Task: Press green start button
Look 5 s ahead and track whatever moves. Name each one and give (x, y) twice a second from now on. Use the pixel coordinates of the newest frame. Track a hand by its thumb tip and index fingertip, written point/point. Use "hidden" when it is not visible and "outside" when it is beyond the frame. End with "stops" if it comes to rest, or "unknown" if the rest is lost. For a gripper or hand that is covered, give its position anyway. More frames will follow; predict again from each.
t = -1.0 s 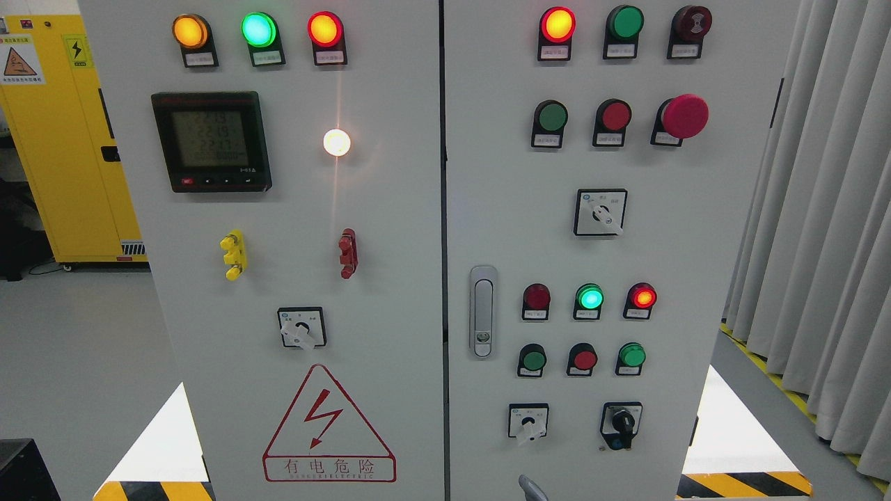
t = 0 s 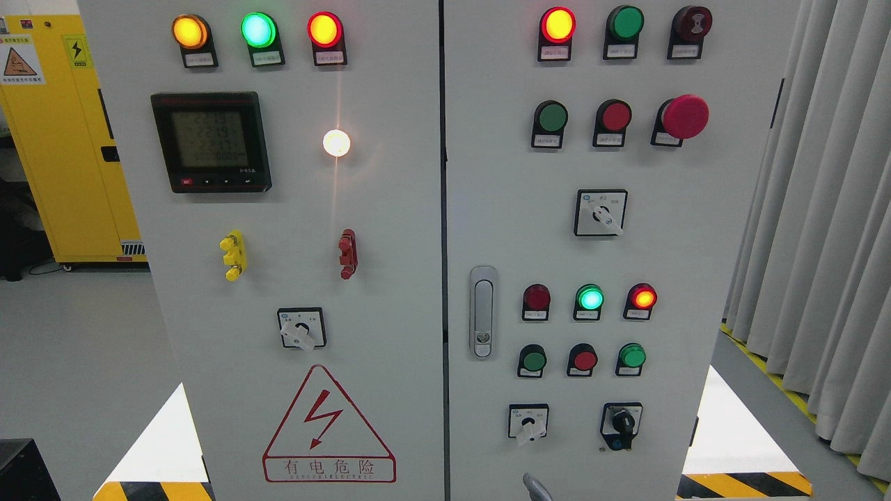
five-fingered robot hand: (507, 500)/(526, 476) (518, 500)/(521, 474) (546, 499)/(536, 454) (560, 487)/(544, 427) (553, 463)/(547, 395) (553, 443)/(545, 377) (552, 432)/(544, 366) (547, 430)/(538, 365) (543, 428)/(535, 365) stops

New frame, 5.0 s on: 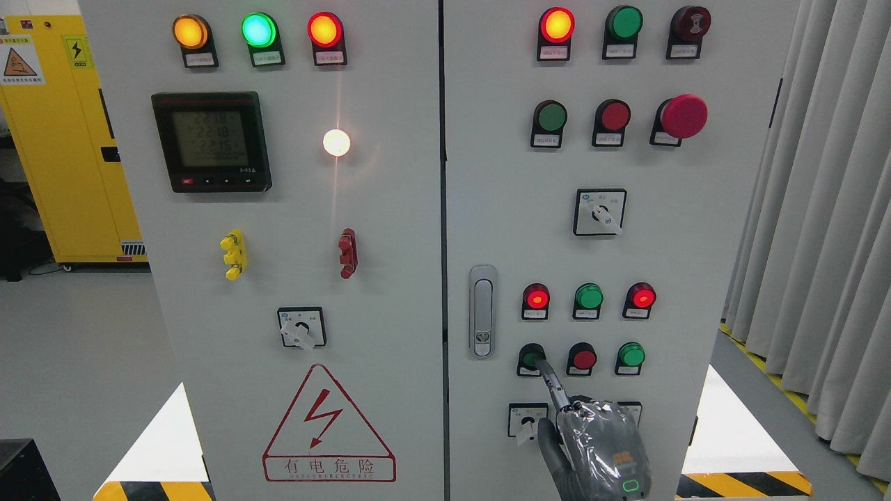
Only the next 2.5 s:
five-fingered robot hand: (543, 422)/(537, 360) (543, 422)/(537, 360) (547, 426)/(543, 367) (557, 432)/(560, 366) (520, 471)/(529, 398) (506, 483)/(529, 395)

